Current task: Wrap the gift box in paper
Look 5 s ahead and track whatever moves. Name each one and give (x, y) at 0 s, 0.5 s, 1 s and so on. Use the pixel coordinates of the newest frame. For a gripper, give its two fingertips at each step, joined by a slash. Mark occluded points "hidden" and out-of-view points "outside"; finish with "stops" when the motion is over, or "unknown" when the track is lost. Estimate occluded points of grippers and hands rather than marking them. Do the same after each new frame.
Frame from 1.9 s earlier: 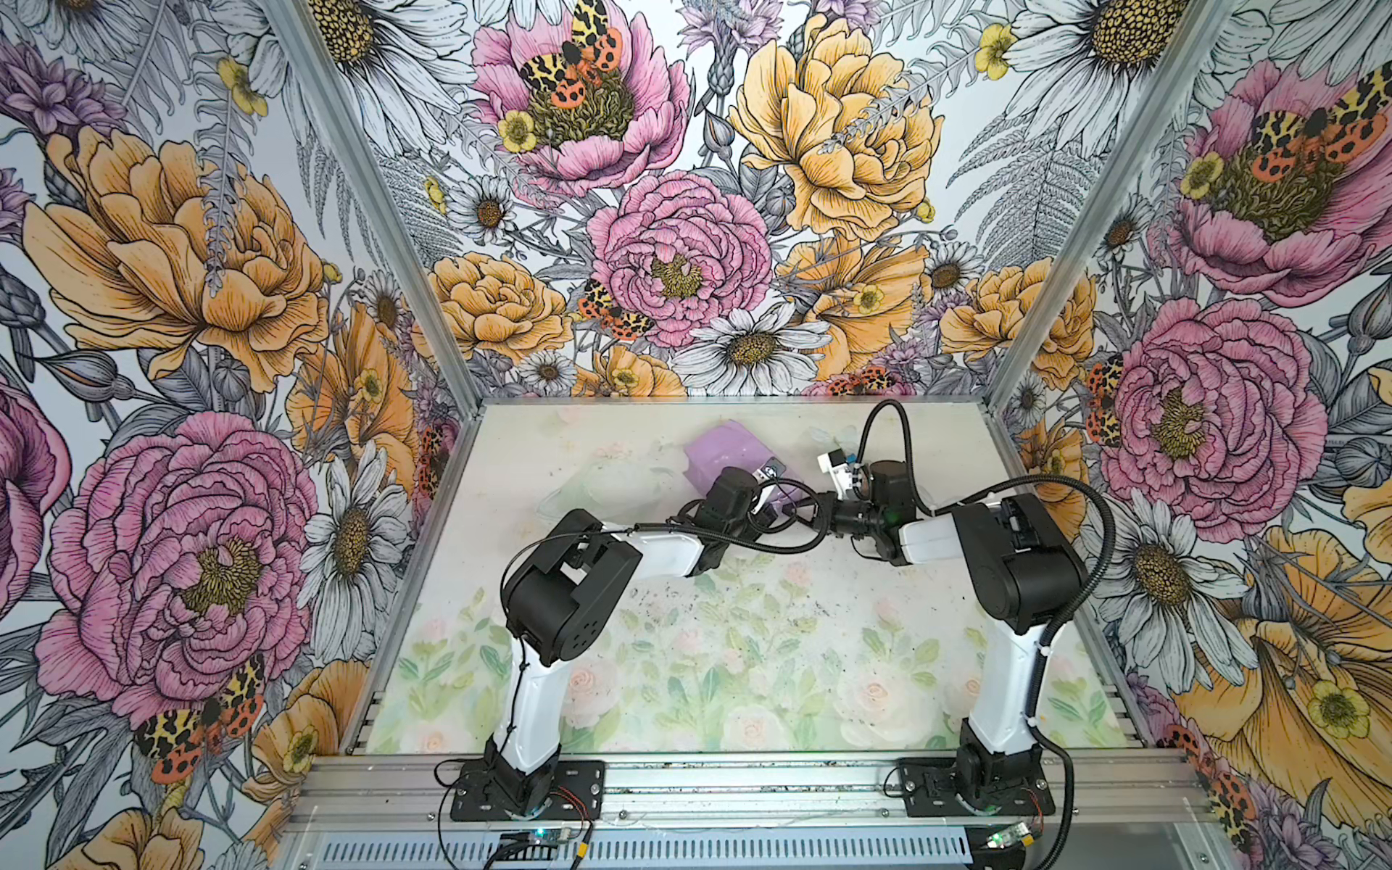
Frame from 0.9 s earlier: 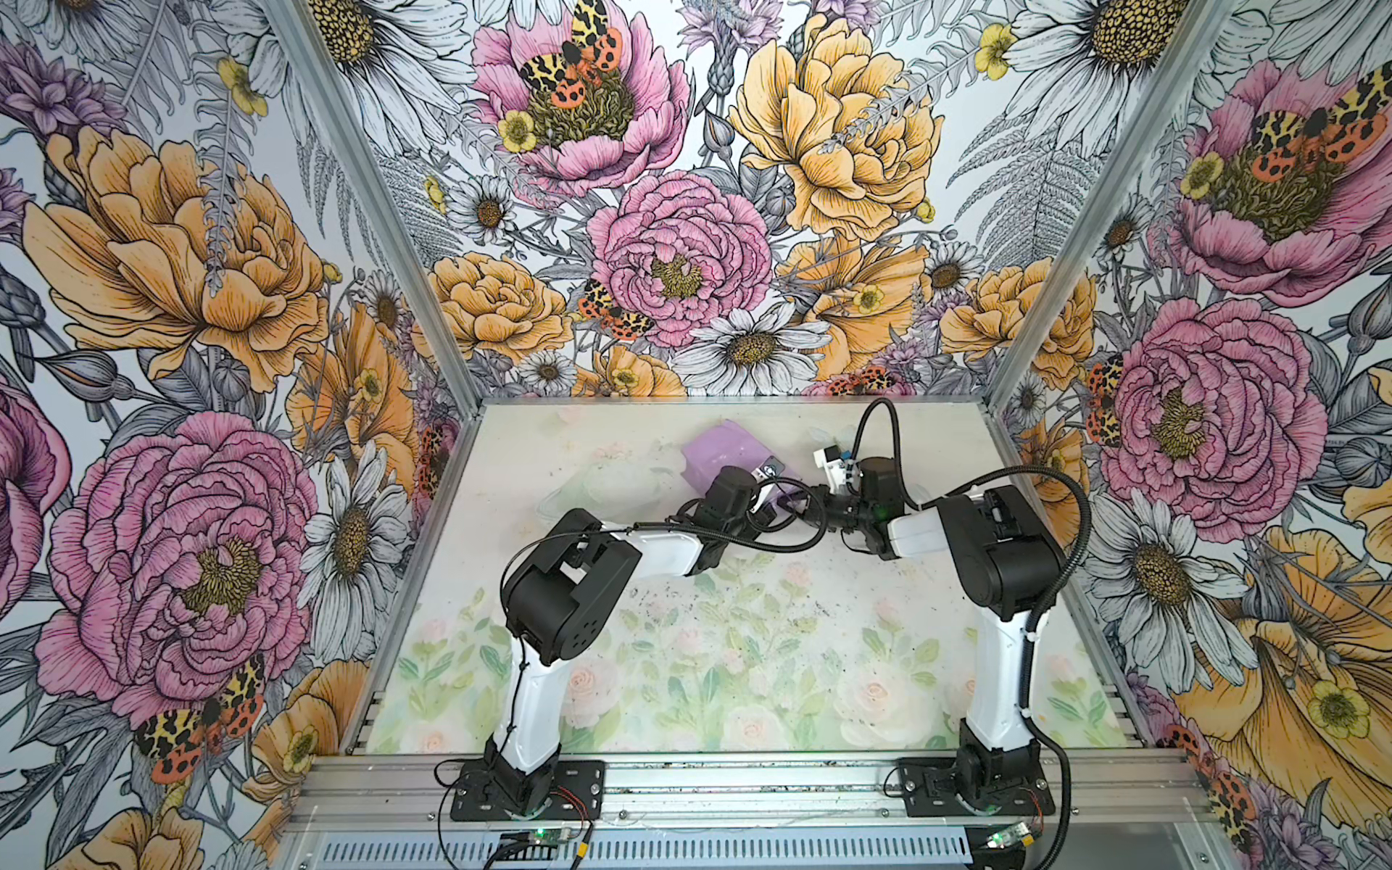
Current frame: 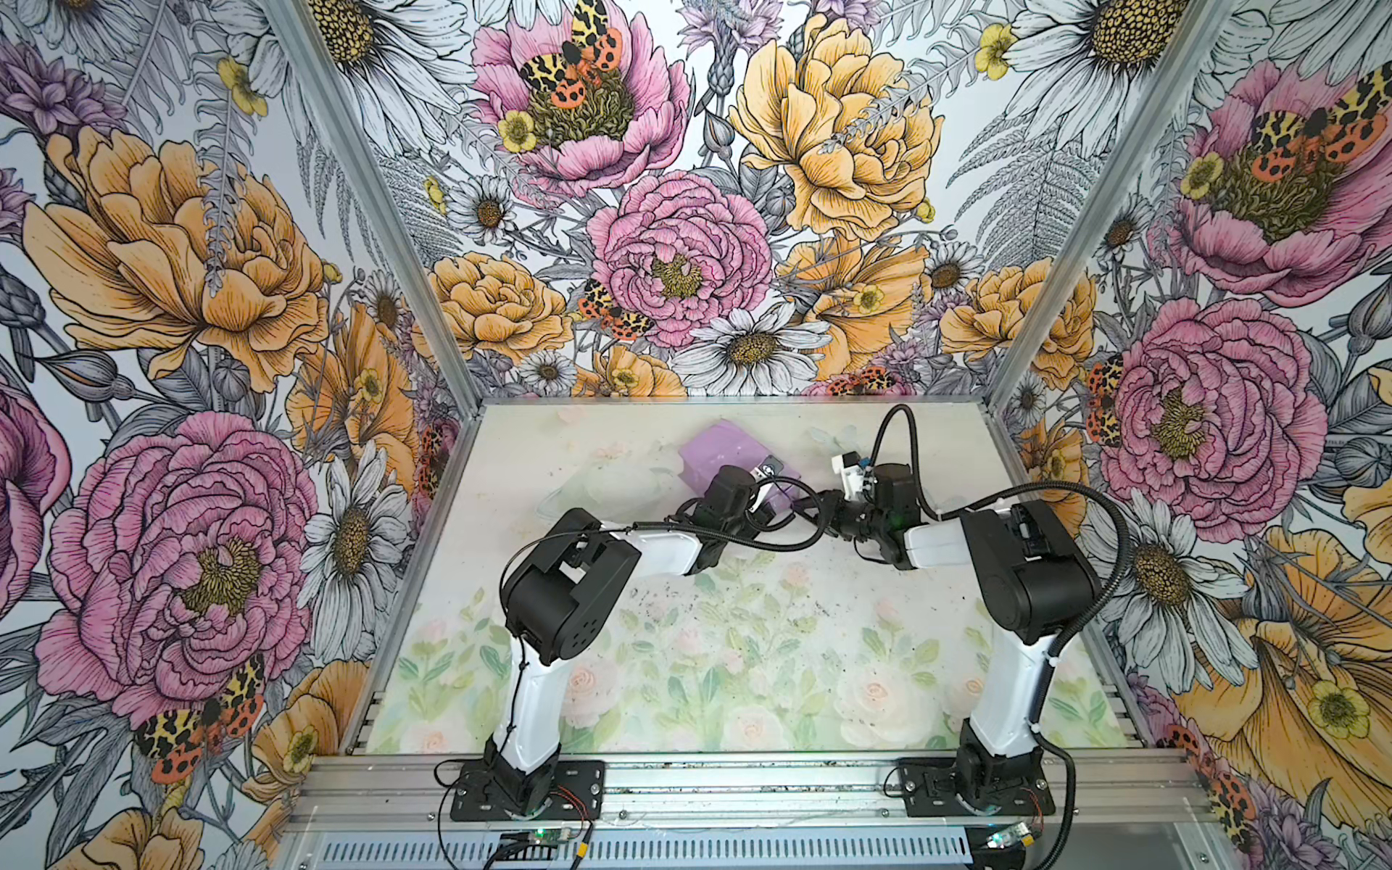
gift box in purple wrapping paper: (739, 472) (739, 472) (735, 472) (734, 472) (732, 473) (739, 477) (729, 488) (720, 496) (720, 496) (748, 494) (753, 519)
robot's left gripper: (737, 480)/(765, 504) (737, 480)/(765, 504) (736, 479)/(764, 503) (736, 479)/(764, 504) (733, 477)/(765, 505) (719, 452)/(760, 482) (661, 468)/(703, 466) (663, 502)/(699, 491) (686, 505)/(704, 498) (711, 509)/(729, 509) (716, 538)/(735, 548)
robot's right gripper: (793, 504)/(797, 507) (784, 497)/(785, 497) (778, 490)/(780, 491) (778, 499)/(780, 500) (784, 495)/(793, 500) (780, 433)/(794, 435) (758, 492)/(772, 496) (759, 476)/(779, 483) (743, 492)/(753, 495) (772, 500)/(779, 500) (781, 540)/(788, 537)

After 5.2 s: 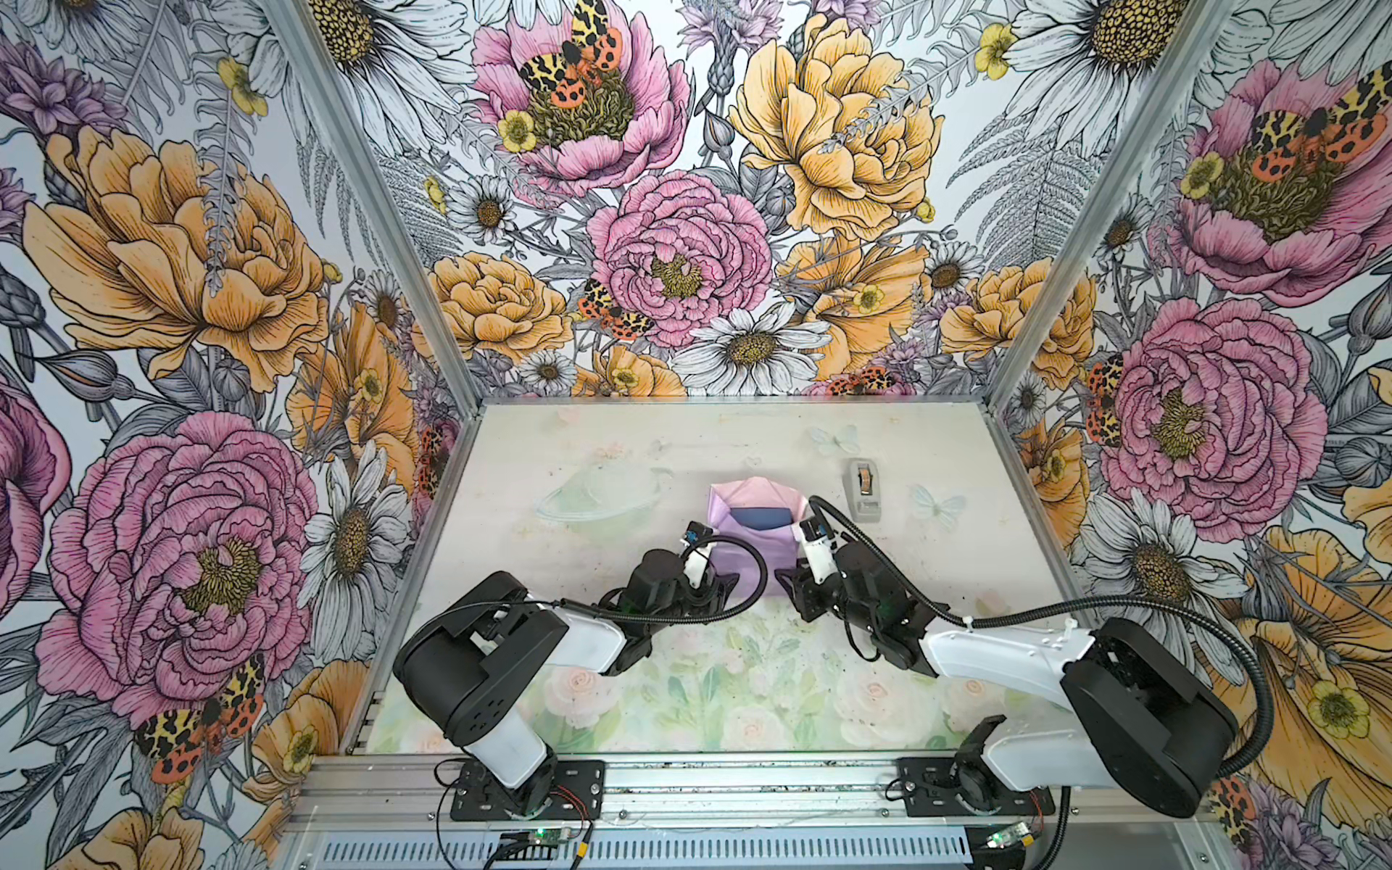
robot's left gripper: (711, 563)/(737, 578) (703, 542)/(740, 561) (700, 519)/(736, 529) (693, 528)/(729, 532) (679, 518)/(718, 516) (662, 499)/(707, 499) (674, 526)/(719, 528) (681, 520)/(719, 519) (691, 520)/(714, 519) (703, 520)/(717, 520) (711, 523)/(723, 523)
robot's right gripper: (778, 572)/(794, 564) (794, 558)/(819, 548) (770, 528)/(795, 519) (776, 526)/(802, 522) (776, 524)/(802, 520) (775, 526)/(800, 522) (774, 525)/(799, 521) (774, 526)/(799, 522) (775, 527)/(800, 523) (782, 532)/(806, 528) (783, 526)/(792, 525)

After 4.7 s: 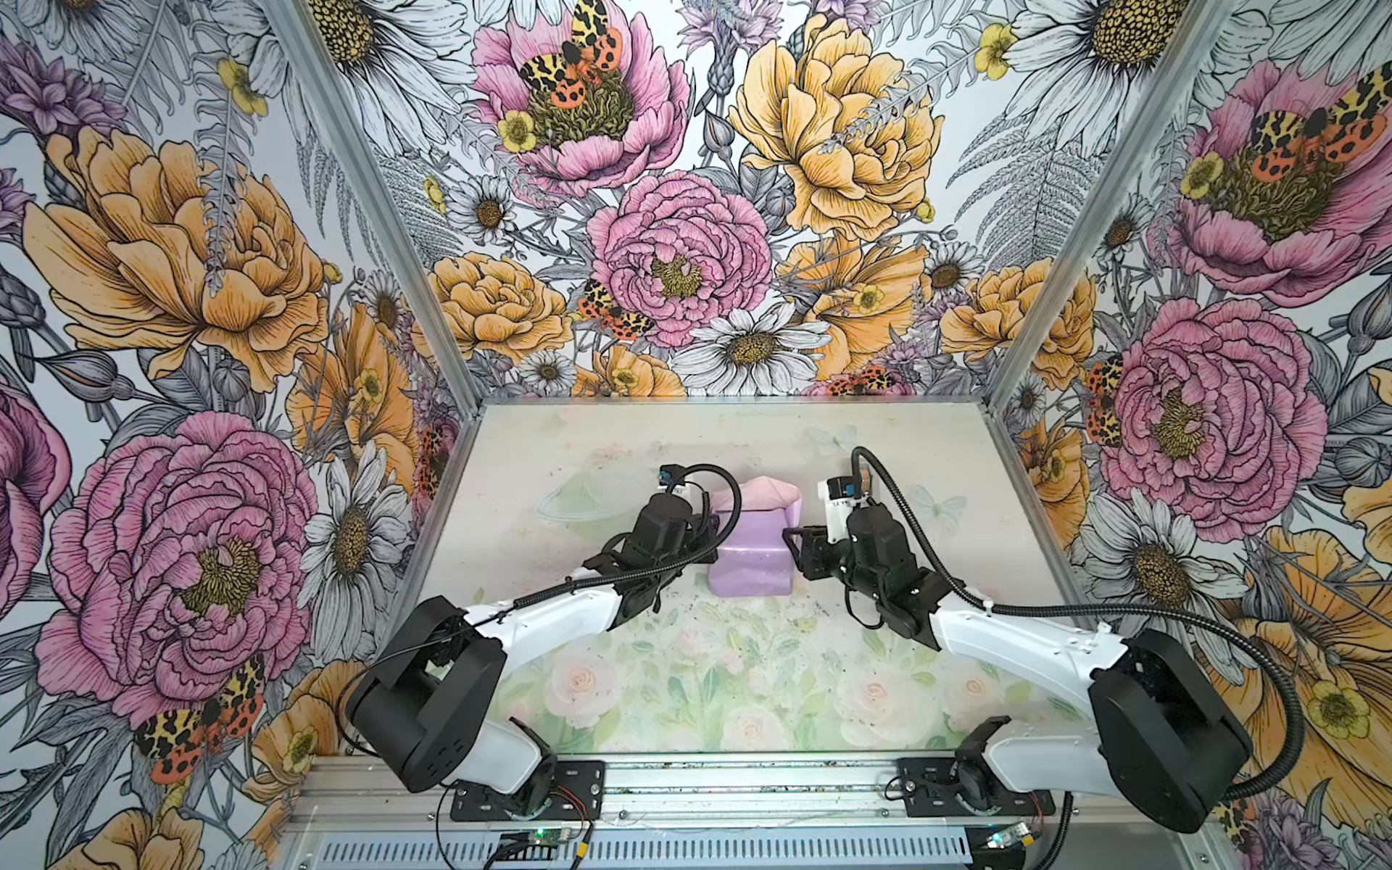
robot's left gripper: (705, 520)/(718, 520) (711, 522)/(721, 522) (712, 521)/(716, 521) (711, 520)/(715, 520) (717, 521)/(717, 521) (719, 522)/(719, 522) (720, 521)/(720, 521) (705, 512)/(733, 512) (703, 482)/(733, 486) (684, 511)/(713, 513) (692, 528)/(718, 529)
robot's right gripper: (785, 533)/(803, 531) (789, 522)/(791, 522) (788, 522)/(788, 522) (786, 522)/(787, 522) (785, 529)/(801, 527) (812, 520)/(828, 522) (789, 524)/(804, 525) (780, 529)/(795, 529) stops

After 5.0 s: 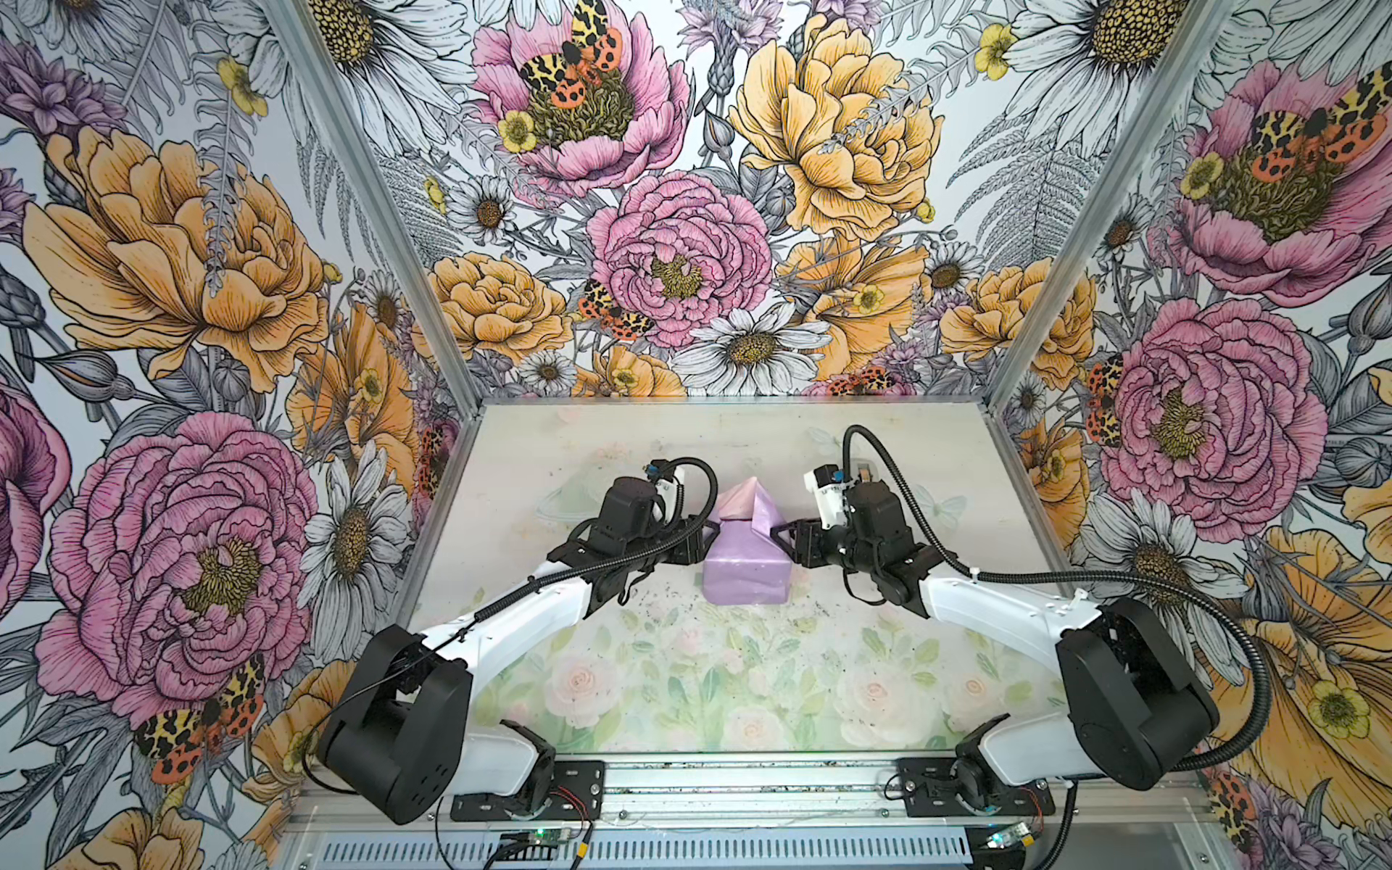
robot's left gripper: (692, 528)/(718, 529) (696, 528)/(706, 529) (689, 512)/(702, 513) (692, 517)/(721, 520) (692, 530)/(713, 530) (695, 521)/(704, 521) (712, 520)/(720, 521) (723, 525)/(732, 527) (697, 511)/(733, 520) stops

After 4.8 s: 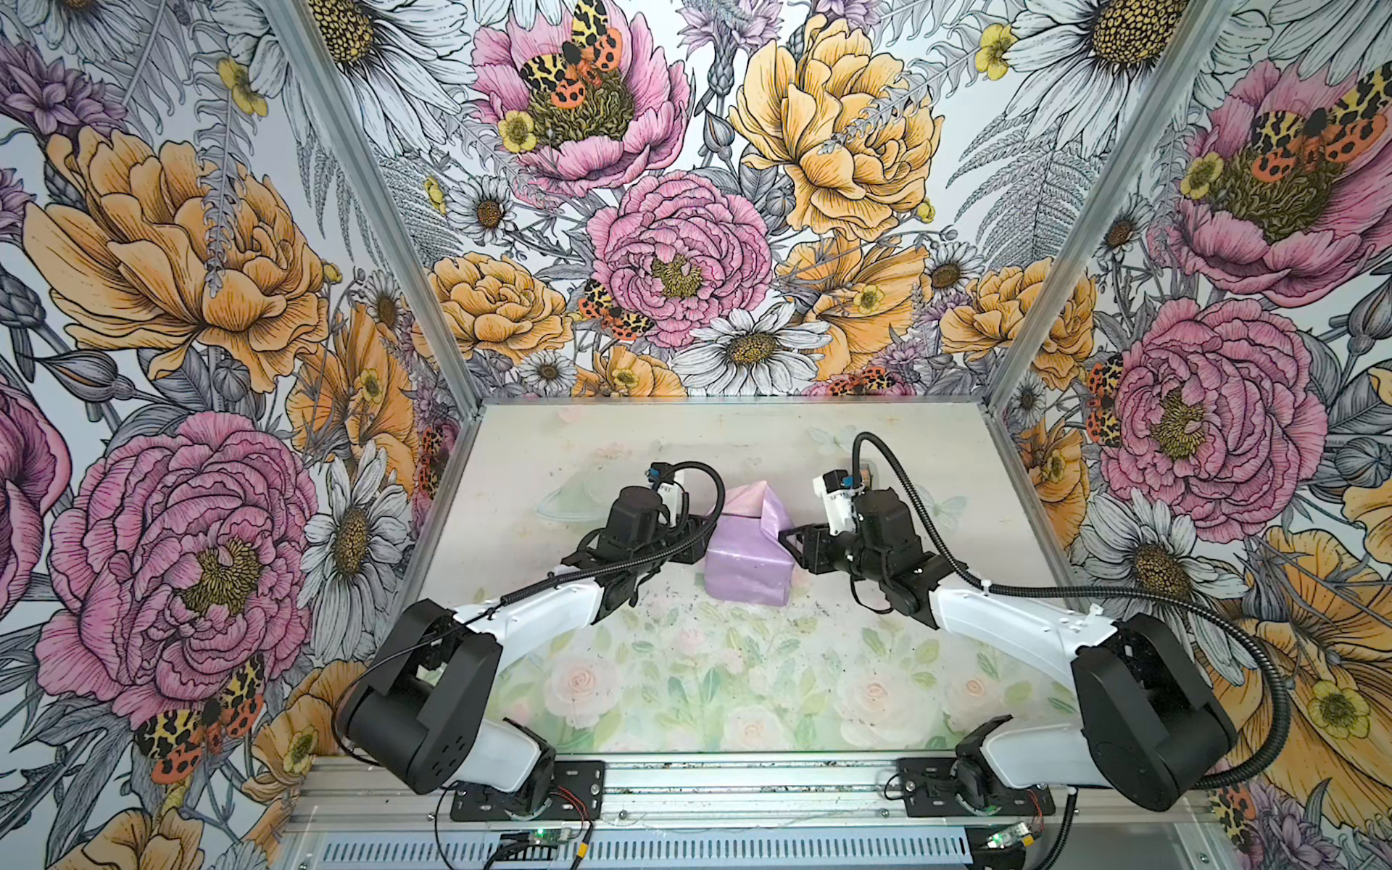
robot's left gripper: (691, 520)/(714, 522) (711, 520)/(715, 520) (710, 515)/(721, 519) (704, 511)/(723, 518) (701, 507)/(724, 516) (719, 505)/(737, 514) (712, 494)/(730, 503) (734, 511)/(735, 511) (742, 519)/(752, 527) (741, 523)/(748, 527) (702, 505)/(735, 523)

